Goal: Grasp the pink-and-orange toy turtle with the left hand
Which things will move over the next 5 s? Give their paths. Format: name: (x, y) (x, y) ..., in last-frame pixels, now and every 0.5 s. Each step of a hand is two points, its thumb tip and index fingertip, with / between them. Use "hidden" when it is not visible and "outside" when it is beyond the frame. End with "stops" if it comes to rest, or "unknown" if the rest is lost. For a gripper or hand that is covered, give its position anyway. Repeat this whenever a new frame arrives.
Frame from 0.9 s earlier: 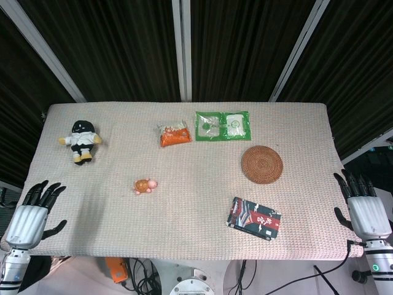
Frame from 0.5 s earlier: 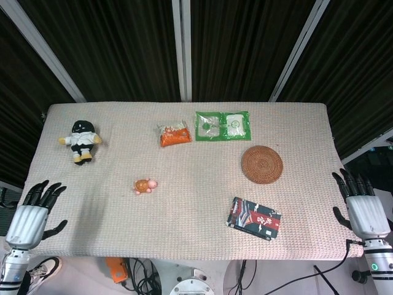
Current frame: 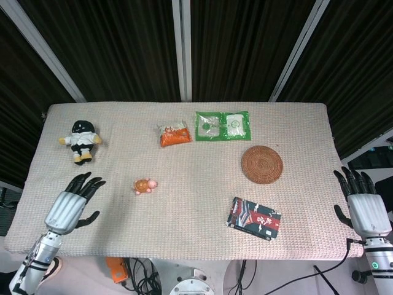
pink-and-orange toy turtle: (144, 186) (144, 186) (144, 186) (144, 187) (143, 187) (143, 185) (144, 187) (142, 190) (141, 192) stops
left robot hand: (98, 212)/(105, 181) (130, 208)/(138, 181) (137, 201)/(145, 179) (141, 195)/(148, 179) (142, 192)/(147, 181) (143, 190)/(146, 180) (141, 196)/(148, 179) (144, 195)/(146, 184) (144, 197)/(146, 186) (142, 198)/(144, 187) (142, 198)/(143, 189)
right robot hand: (336, 206)/(334, 171) (338, 204)/(337, 169) (339, 204)/(338, 169) (340, 203)/(340, 168) stops

